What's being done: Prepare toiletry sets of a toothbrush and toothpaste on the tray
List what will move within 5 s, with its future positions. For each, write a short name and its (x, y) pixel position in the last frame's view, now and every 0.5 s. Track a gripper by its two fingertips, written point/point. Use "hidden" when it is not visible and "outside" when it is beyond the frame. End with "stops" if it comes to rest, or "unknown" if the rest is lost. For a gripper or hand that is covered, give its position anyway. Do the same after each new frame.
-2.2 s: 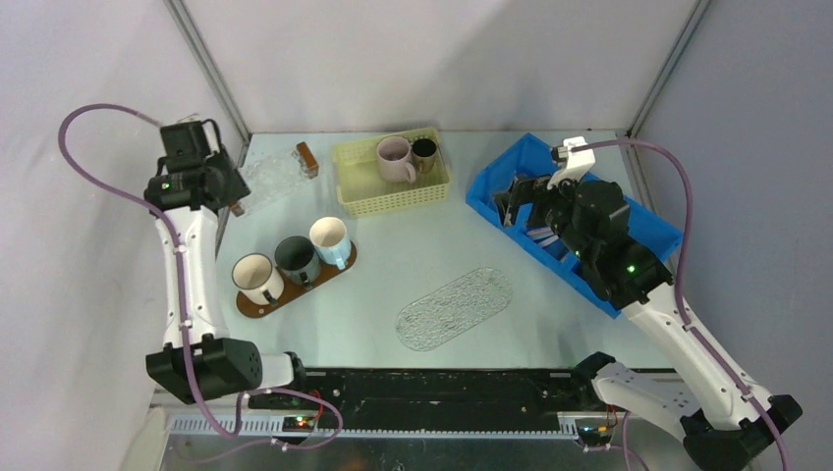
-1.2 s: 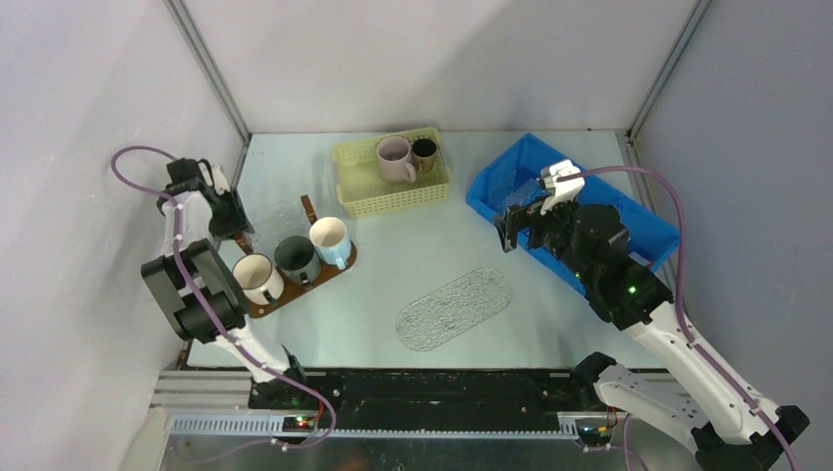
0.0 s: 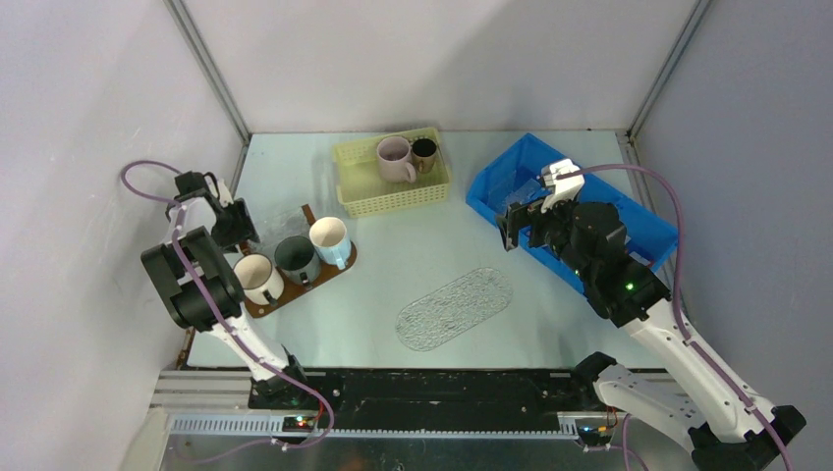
pink mug: (396, 159) (396, 159) (396, 159) (396, 159) (396, 159) (397, 159) (408, 162) (427, 186) (445, 251) (459, 295) (462, 303)
robot's left gripper: (238, 250)/(258, 241) (214, 216)/(245, 201) (285, 159)/(314, 144) (351, 147)/(377, 135) (368, 158)/(388, 148) (379, 160)/(380, 160) (378, 143)/(378, 143) (406, 183)/(406, 183) (436, 261)/(436, 261) (441, 282)/(441, 282) (444, 289)/(450, 290)
robot's right gripper: (497, 215)/(537, 198) (501, 214)/(541, 198) (501, 215)/(541, 200) (504, 220)/(545, 207) (504, 224)/(544, 211) (504, 227)/(544, 215) (506, 226)/(546, 213) (511, 224)/(552, 213) (505, 243)/(545, 236) (480, 272)/(517, 264) (476, 282)/(510, 280)

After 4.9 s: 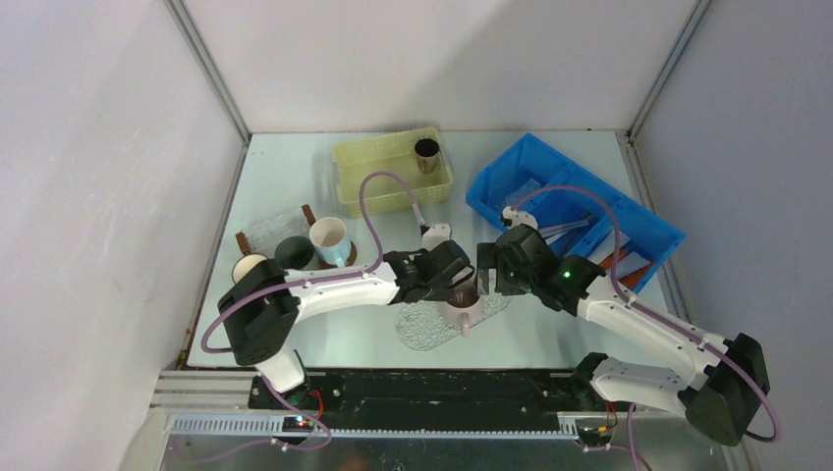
pink mug: (462, 303) (463, 302) (463, 301) (471, 299) (481, 291) stops
robot's left gripper: (443, 289)/(448, 290) (438, 276)/(458, 276) (383, 243)/(420, 237) (345, 236)/(382, 233) (338, 232)/(375, 229) (343, 234)/(379, 231) (351, 230)/(387, 227) (377, 200)/(411, 194) (403, 175)/(432, 169) (404, 178)/(433, 172) (390, 185)/(420, 179)
robot's right gripper: (476, 282)/(511, 280) (475, 285)/(501, 285) (480, 294)/(485, 294) (491, 287)/(491, 286) (503, 268)/(504, 268) (499, 270)/(499, 270) (493, 273)/(499, 270) (492, 254)/(529, 240) (507, 242)/(546, 231) (513, 210)/(550, 204) (512, 194)/(539, 185)

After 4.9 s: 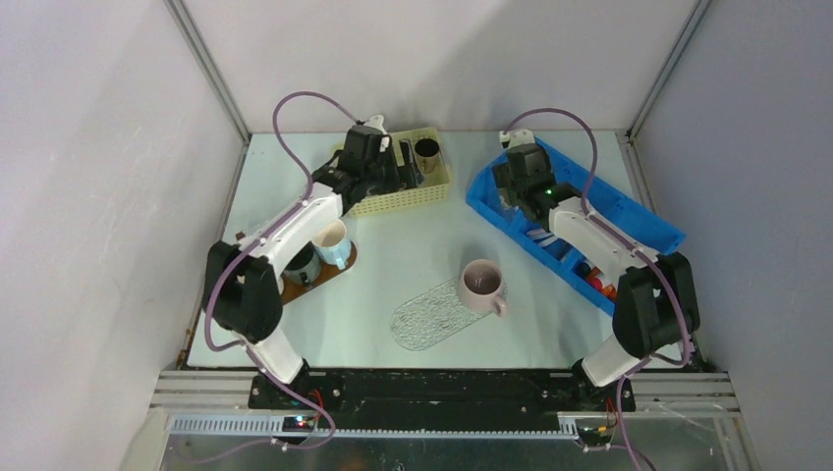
clear textured toothbrush holder: (521, 198) hidden (521, 195) (521, 195) hidden (490, 184) (471, 186) (458, 190) (452, 188) (447, 188) (436, 189)
robot's left gripper: (392, 184)/(422, 178) (380, 192)/(411, 187) (369, 197)/(401, 192) (361, 203)/(394, 199) (358, 206)/(391, 202) (365, 208)/(397, 206) (384, 201)/(411, 205) (407, 190)/(420, 194) (420, 189)/(424, 190) (426, 190)/(426, 189) (415, 190)/(415, 190)
robot's right gripper: (512, 193)/(540, 185) (506, 193)/(526, 180) (502, 202)/(517, 190) (516, 196)/(521, 192) (525, 178)/(525, 178) (518, 174)/(518, 174) (500, 193)/(500, 193) (486, 202)/(486, 202) (478, 201)/(478, 201) (473, 201)/(473, 201) (476, 191)/(483, 192)

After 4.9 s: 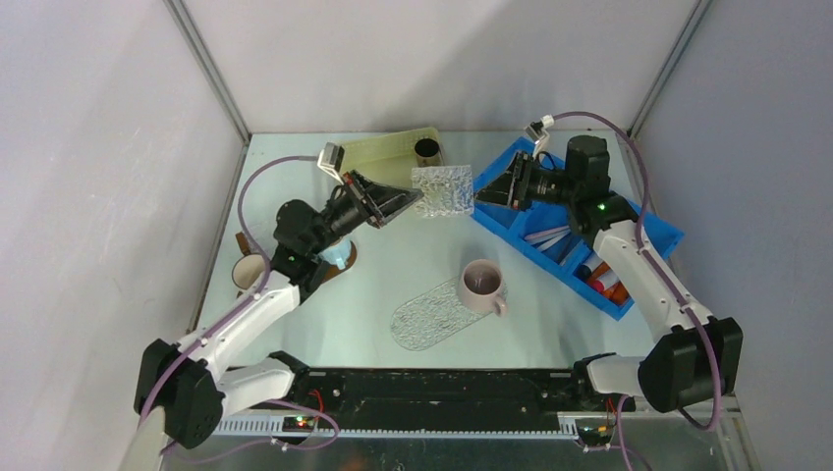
clear textured toothbrush holder: (442, 190) (417, 187) (412, 185) (408, 183) (406, 182) (406, 183) (407, 194) (411, 229) (422, 269) (429, 295) (433, 302)
robot's left gripper: (421, 191)/(421, 191) (396, 187)/(396, 187) (387, 184)/(387, 184) (383, 183)/(383, 183) (383, 183)/(383, 183) (383, 183)/(383, 183) (382, 195)/(375, 183) (349, 215)/(356, 193) (292, 234)/(323, 219) (283, 242)/(318, 229) (282, 242)/(317, 230)
robot's right gripper: (472, 195)/(476, 197) (465, 203)/(482, 196) (415, 234)/(430, 219) (408, 213)/(422, 203) (404, 211)/(417, 202) (408, 207)/(416, 202) (412, 212)/(414, 212) (424, 245)/(425, 244) (430, 288)/(431, 287) (436, 308)/(437, 307) (439, 307)/(440, 306)

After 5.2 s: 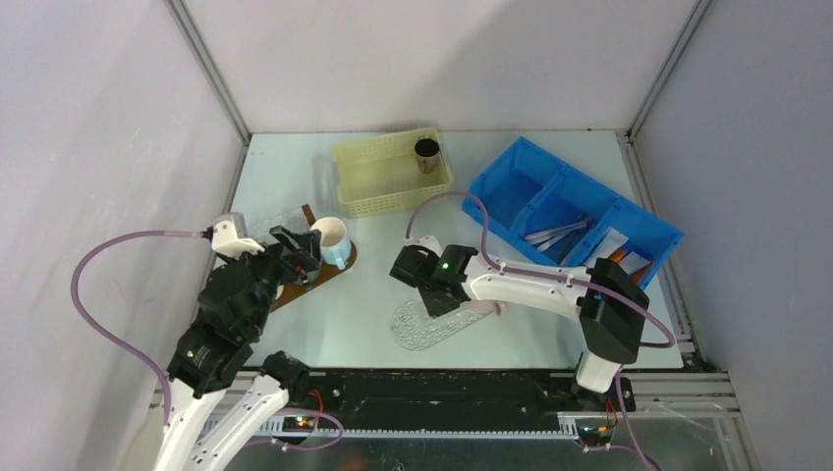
robot's left gripper: (282, 242)/(317, 230) (284, 242)/(319, 229) (286, 241)/(321, 229) (286, 241)/(321, 229) (286, 241)/(321, 229) (292, 236)/(328, 225) (333, 182)/(371, 175) (384, 142)/(418, 139) (405, 156)/(431, 157) (418, 161)/(431, 162) (420, 165)/(423, 164)
robot's right gripper: (442, 309)/(443, 308) (443, 310)/(444, 310) (447, 315)/(448, 314) (447, 316)/(451, 314) (446, 314)/(456, 310) (443, 287)/(473, 275) (497, 230)/(539, 226) (519, 226)/(561, 225) (528, 227)/(569, 228) (534, 227)/(575, 230) (536, 228)/(577, 231)

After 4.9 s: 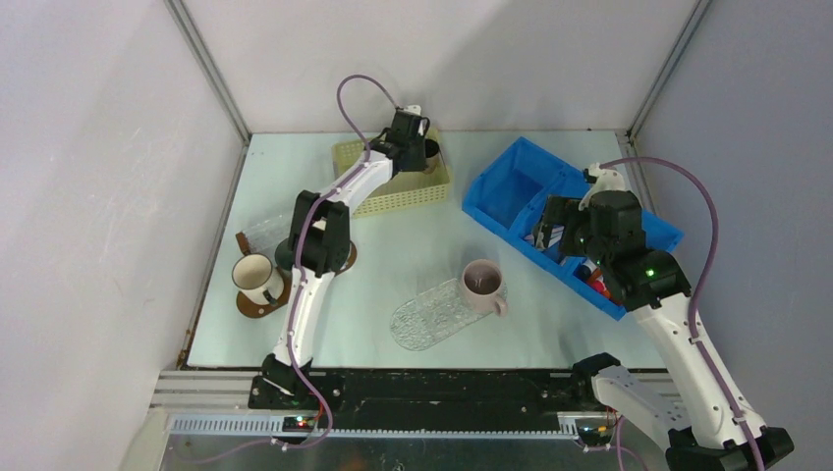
small brown cup: (427, 155) (417, 163) (407, 170) (406, 170) (406, 170) (404, 165) (402, 159) (396, 182) (392, 230) (395, 265) (399, 300)
robot's left gripper: (419, 164)/(424, 164) (414, 175)/(414, 175) (400, 182)/(407, 182) (389, 171)/(411, 171) (383, 148)/(398, 145) (393, 165)/(396, 164) (391, 160)/(391, 160) (377, 154)/(377, 154) (377, 223)/(377, 223) (377, 276)/(377, 276) (380, 299)/(380, 299)

